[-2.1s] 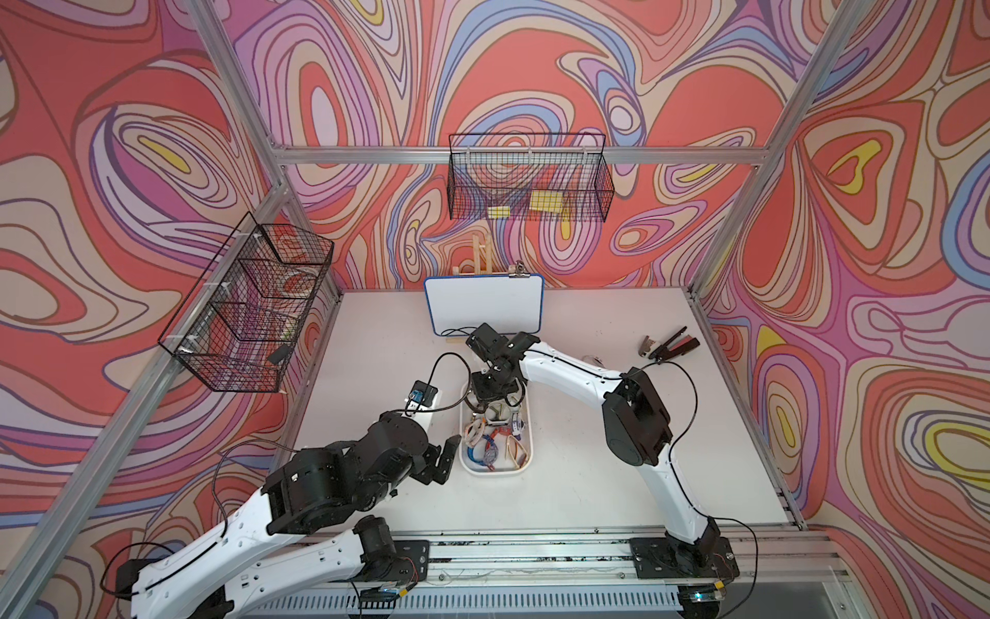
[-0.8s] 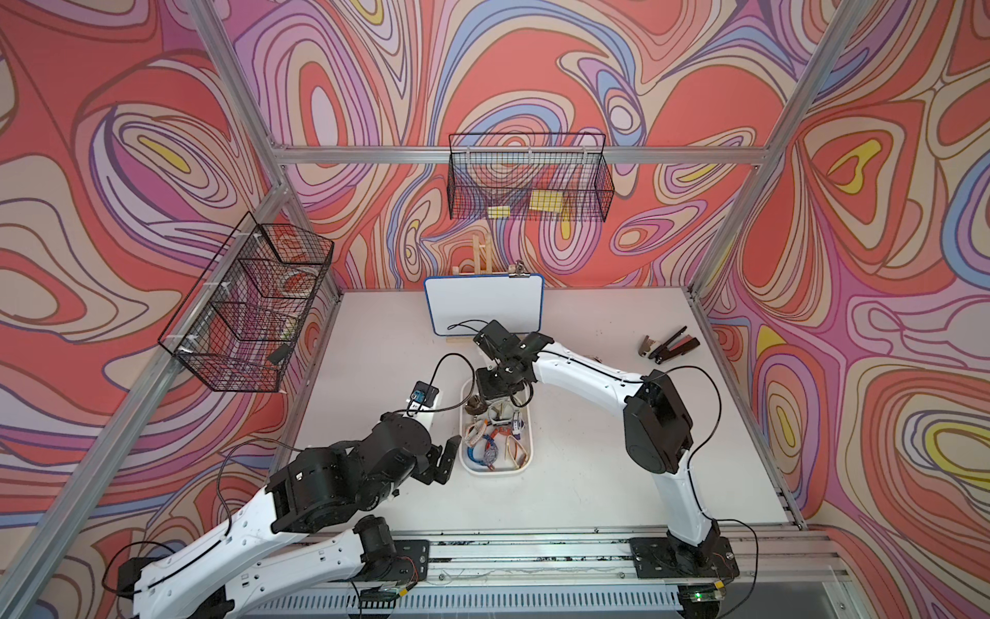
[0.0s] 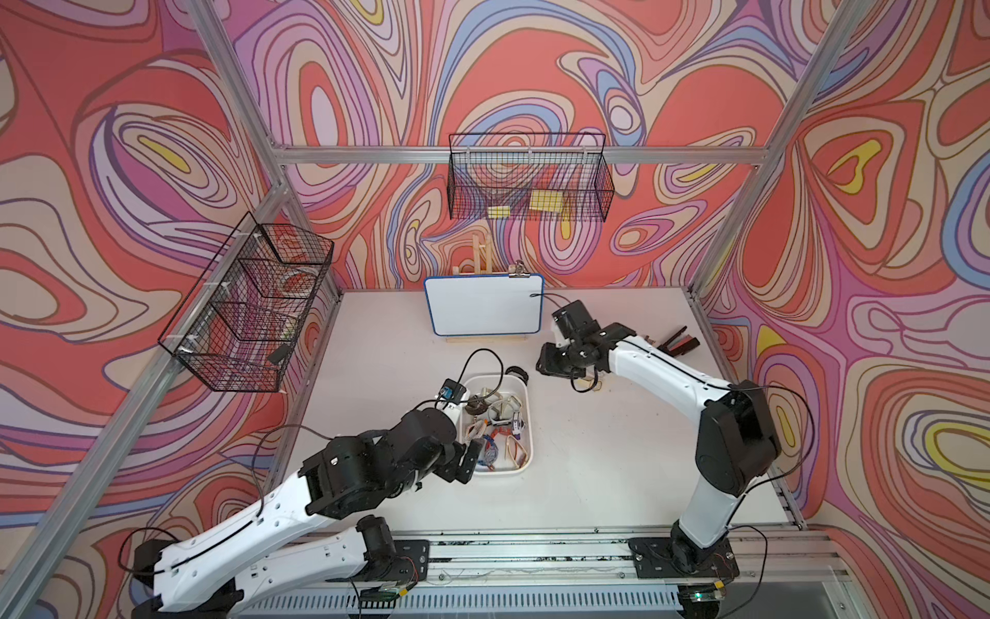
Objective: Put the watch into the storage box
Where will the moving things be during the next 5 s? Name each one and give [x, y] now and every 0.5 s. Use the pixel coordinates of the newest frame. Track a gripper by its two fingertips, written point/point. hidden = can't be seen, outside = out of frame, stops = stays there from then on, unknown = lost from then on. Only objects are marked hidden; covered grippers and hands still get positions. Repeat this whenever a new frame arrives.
beige watch: [586, 381] [586, 381] [586, 381] [587, 388] [588, 394] [589, 400] [585, 409] [590, 411] stops
robot's left gripper: [443, 421]/[483, 444] [475, 424]/[513, 449] [474, 425]/[511, 450] [472, 425]/[510, 450] [470, 424]/[508, 448] [468, 424]/[506, 448] [465, 423]/[503, 447] [460, 424]/[499, 448] stops
robot's right gripper: [537, 367]/[552, 370] [589, 361]/[607, 367] [590, 372]/[607, 377] [592, 377]/[606, 380] [591, 394]/[602, 396] [595, 394]/[605, 395] [592, 396]/[601, 397] [582, 407]/[597, 405] [584, 404]/[600, 402] stops

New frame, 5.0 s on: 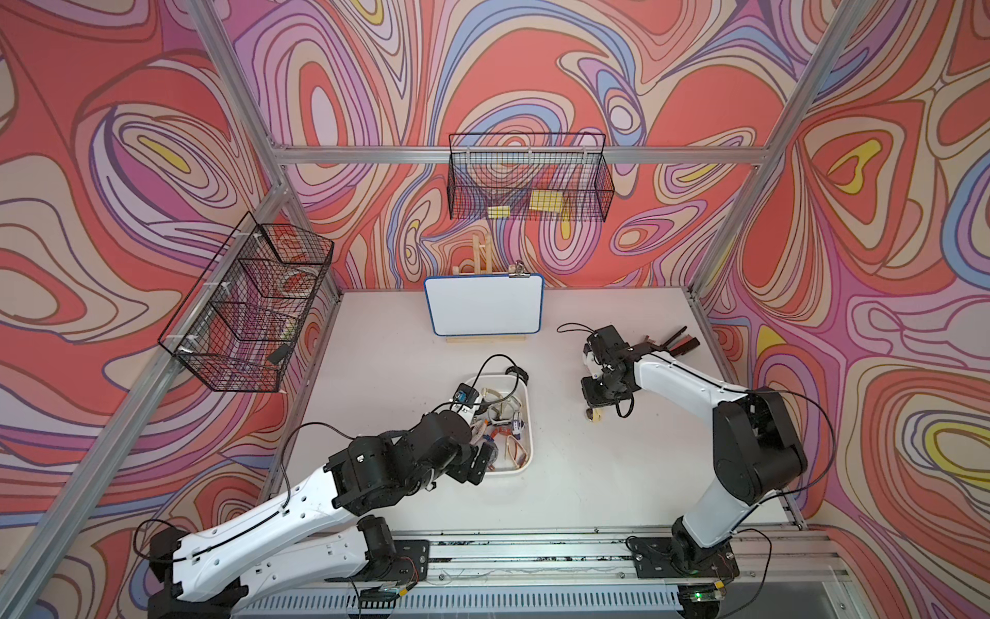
beige watch: [594, 409] [531, 415] [490, 425] [486, 435] [486, 437] [486, 438] [486, 440] [486, 443] stops
robot's left gripper: [453, 425]/[493, 447] [450, 426]/[490, 447] [443, 425]/[485, 446] [437, 428]/[479, 448] [436, 428]/[478, 449] [435, 428]/[477, 448] [431, 429]/[473, 449] stops
robot's right gripper: [590, 401]/[595, 401] [534, 391]/[537, 391] [478, 416]/[481, 416] [475, 423]/[482, 423] [484, 423]/[496, 422] [479, 413]/[484, 413] [479, 428]/[481, 428] [491, 426]/[493, 426] [481, 435]/[483, 435] stops

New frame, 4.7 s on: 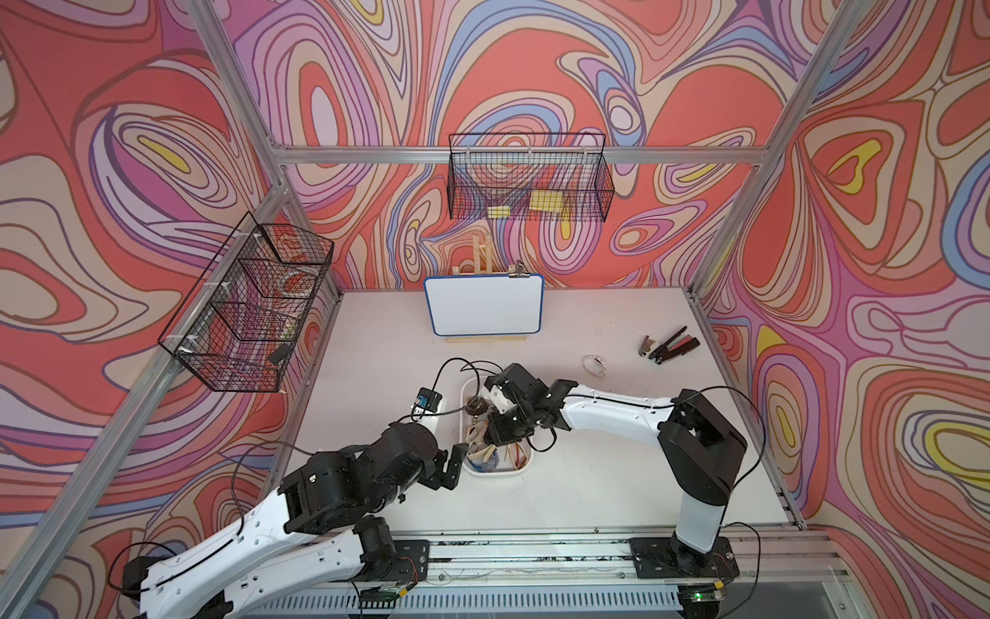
pale pink watch: [594, 365] [594, 365] [594, 365] [594, 365] [594, 365] hidden hidden [594, 365] [594, 365] [594, 365] [562, 381]
robot's left gripper: [425, 430]/[468, 448] [425, 431]/[467, 448] [427, 432]/[469, 449] [427, 432]/[469, 450] [426, 433]/[468, 450] [428, 434]/[470, 451] [443, 434]/[483, 452] [456, 435]/[495, 456] [457, 434]/[496, 456] [457, 434]/[495, 456] [447, 430]/[488, 451]
robot's right gripper: [484, 441]/[488, 440] [483, 436]/[489, 434] [482, 427]/[487, 426] [485, 441]/[489, 440] [484, 444]/[488, 444] [498, 415]/[505, 414] [569, 386]/[582, 390] [599, 369]/[622, 377] [598, 368]/[614, 373] [607, 375]/[610, 376] [551, 383]/[553, 383]

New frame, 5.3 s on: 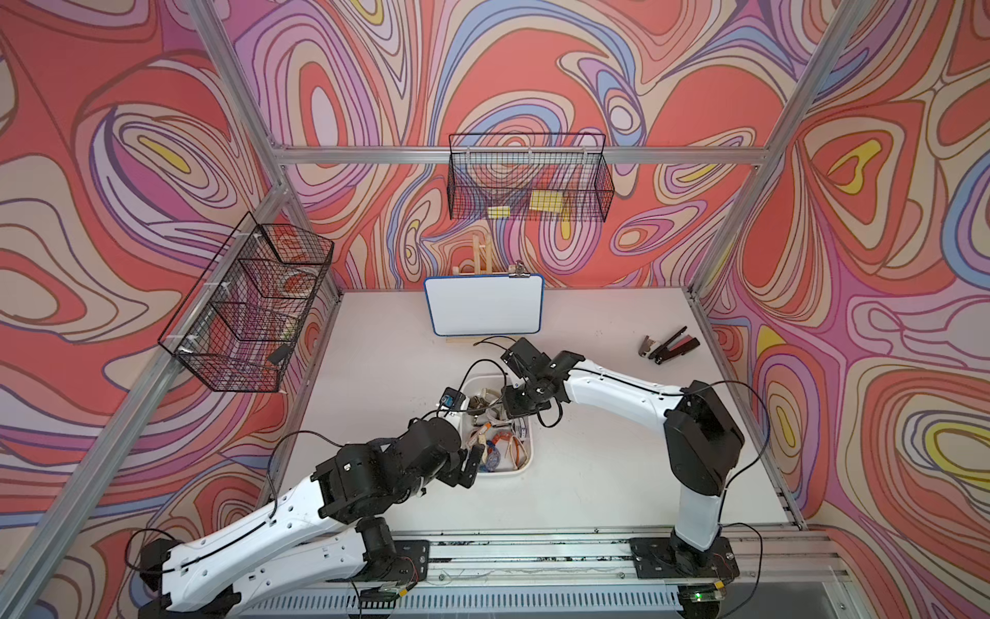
white storage box: [497, 426] [502, 426] [503, 426] [503, 426] [483, 429] [469, 430] stops
beige watch: [481, 446] [486, 446] [487, 446] [487, 446] [467, 449] [454, 452] stops
pale pink watch: [504, 413] [504, 414] hidden [504, 415] hidden [472, 418] stops
robot's left gripper: [441, 428]/[483, 449] [440, 428]/[482, 449] [488, 391]/[530, 412] [542, 395]/[580, 411] [527, 418]/[565, 431] [513, 400]/[551, 412] [503, 372]/[539, 381] [502, 376]/[536, 386] [504, 378]/[532, 386] [509, 379]/[529, 386] [495, 379]/[517, 385]
robot's right gripper: [509, 410]/[511, 410] [501, 414]/[521, 411] [563, 363]/[596, 372] [620, 364]/[652, 382] [619, 367]/[651, 384] [617, 369]/[649, 386] [616, 371]/[648, 387] stops

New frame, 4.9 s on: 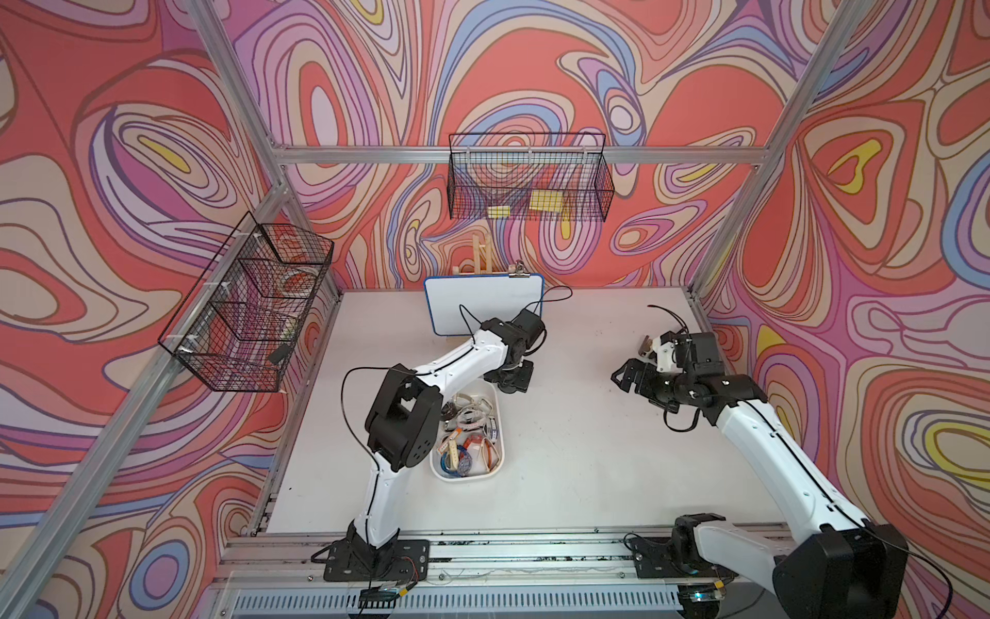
black watch: [507, 384] [492, 394] [482, 401] [481, 400] stops
robot's left gripper: [499, 380]/[521, 386] [476, 395]/[499, 401] [472, 393]/[493, 403] [473, 396]/[490, 412] [474, 386]/[489, 403] [471, 380]/[490, 402] [465, 355]/[497, 380] [423, 419]/[465, 425] [405, 447]/[446, 441] stops
robot's right gripper: [613, 377]/[645, 392] [612, 380]/[644, 395] [613, 380]/[645, 396] [613, 380]/[645, 396] [613, 381]/[644, 396] [612, 384]/[643, 399] [609, 384]/[639, 399] [527, 391]/[549, 393] [477, 395]/[490, 396] [474, 388]/[485, 388] [472, 387]/[481, 387]

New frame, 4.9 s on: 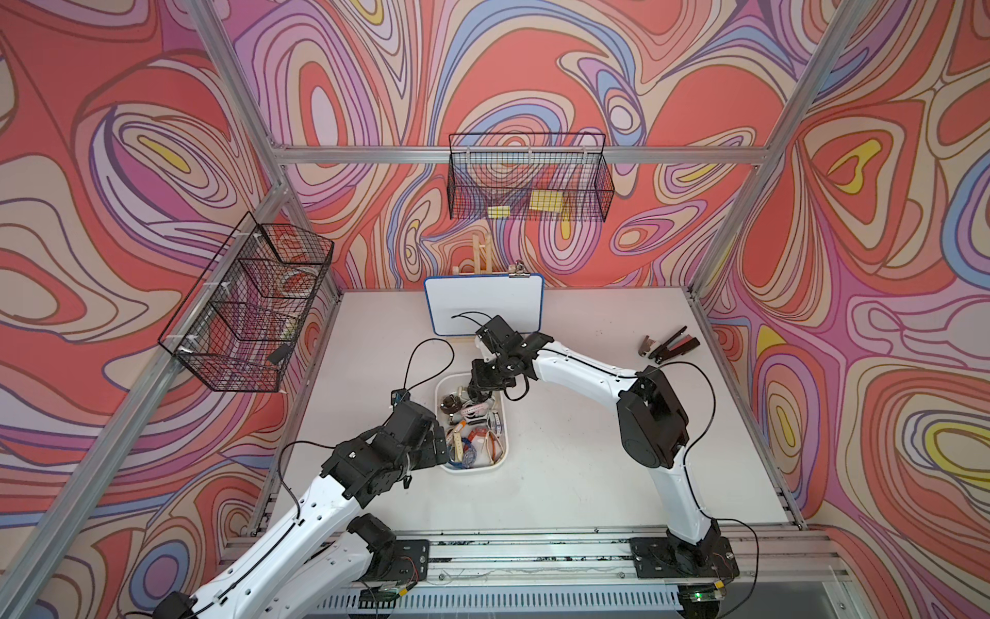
robot's left gripper: [400, 448]/[442, 440] [399, 446]/[441, 439] [399, 445]/[441, 439] [399, 445]/[441, 439] [399, 445]/[441, 439] [399, 445]/[442, 439] [378, 407]/[422, 395] [357, 394]/[400, 383] [363, 388]/[404, 382] [372, 382]/[411, 378] [373, 376]/[411, 373]
robot's right gripper: [471, 386]/[480, 385] [469, 388]/[480, 387] [473, 389]/[478, 389] [471, 384]/[476, 384] [467, 382]/[477, 382] [468, 360]/[491, 362] [571, 351]/[610, 357] [640, 373]/[683, 380] [625, 365]/[664, 368] [635, 352]/[673, 359] [634, 353]/[671, 360]

